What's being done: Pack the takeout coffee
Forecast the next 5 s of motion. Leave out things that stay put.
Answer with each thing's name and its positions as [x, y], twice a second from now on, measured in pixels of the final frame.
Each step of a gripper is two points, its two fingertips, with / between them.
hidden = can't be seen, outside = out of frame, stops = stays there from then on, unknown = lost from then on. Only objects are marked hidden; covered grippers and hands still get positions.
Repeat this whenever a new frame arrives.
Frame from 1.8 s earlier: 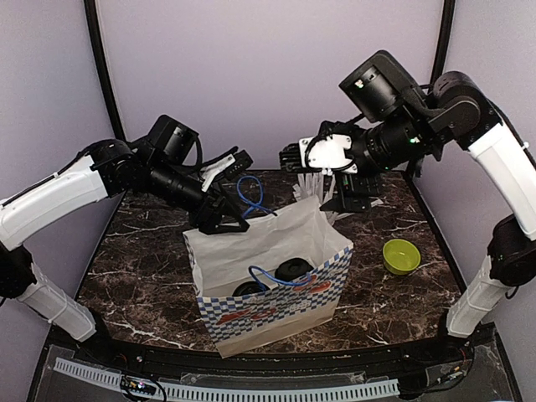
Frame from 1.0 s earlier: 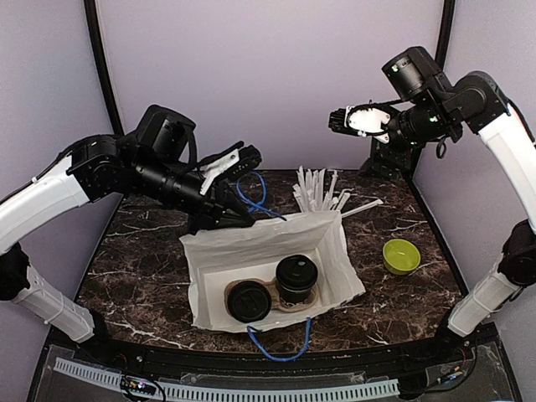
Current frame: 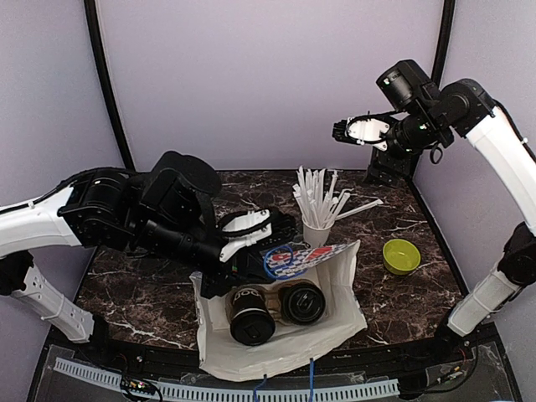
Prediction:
checkered paper bag: [278, 312] [270, 281] [264, 266] [260, 261] stops
black lidded coffee cup: [250, 317] [247, 302] hidden hidden hidden hidden hidden hidden hidden hidden hidden
black lidded coffee cup: [301, 302] [296, 289] hidden hidden hidden hidden hidden hidden hidden hidden hidden
white wrapped straw: [332, 219] [332, 219] [332, 219] [332, 219] [332, 219] [332, 219] [332, 219] [333, 202] [337, 182] [352, 154] [298, 203]
robot's left gripper: [272, 275]/[272, 277] [256, 233]/[256, 234] [244, 208]/[244, 209] [238, 192]/[246, 207] [229, 182]/[239, 200] [225, 181]/[236, 200] [214, 179]/[225, 199] [213, 179]/[224, 198] [208, 168]/[220, 188] [210, 152]/[224, 171] [206, 152]/[221, 171]
robot's right gripper: [366, 181]/[373, 143] [378, 182]/[385, 154] [378, 213]/[386, 199] [368, 205]/[373, 198] [370, 200]/[371, 198] [368, 200]/[373, 191] [347, 202]/[351, 194] [342, 193]/[342, 193] [358, 147]/[359, 147] [392, 113]/[392, 113] [325, 160]/[325, 159]

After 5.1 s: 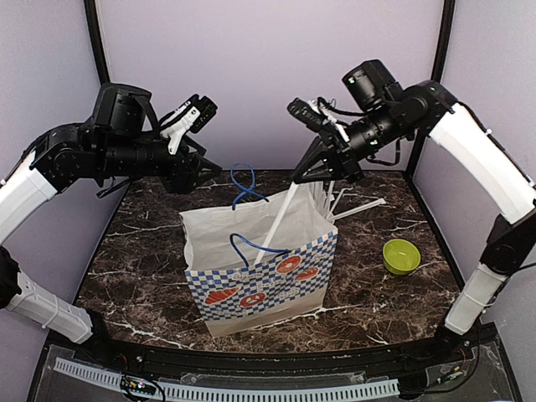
white wrapped straw: [275, 225] [270, 256] [268, 267] [268, 267] [268, 267] [268, 267] [268, 267] [268, 267] hidden hidden hidden
white wrapped straw: [348, 214] [348, 214] [348, 214] [348, 214] [350, 207] [368, 158] [336, 192] [275, 224] [268, 254] [271, 267] [271, 267]
robot's left gripper: [204, 152]/[219, 171] [202, 156]/[218, 174] [204, 154]/[220, 173] [203, 153]/[219, 172] [160, 134]/[185, 146] [134, 134]/[159, 138] [145, 139]/[168, 143] [147, 143]/[171, 147] [149, 142]/[172, 147] [148, 142]/[173, 148] [150, 144]/[176, 151]
robot's right gripper: [294, 179]/[294, 179] [304, 172]/[303, 156] [372, 199]/[384, 191] [372, 200]/[378, 196] [375, 199]/[375, 199] [406, 150]/[407, 149] [397, 172]/[396, 171] [310, 191]/[310, 191] [312, 174]/[311, 155] [387, 158]/[405, 149] [418, 146]/[443, 149]

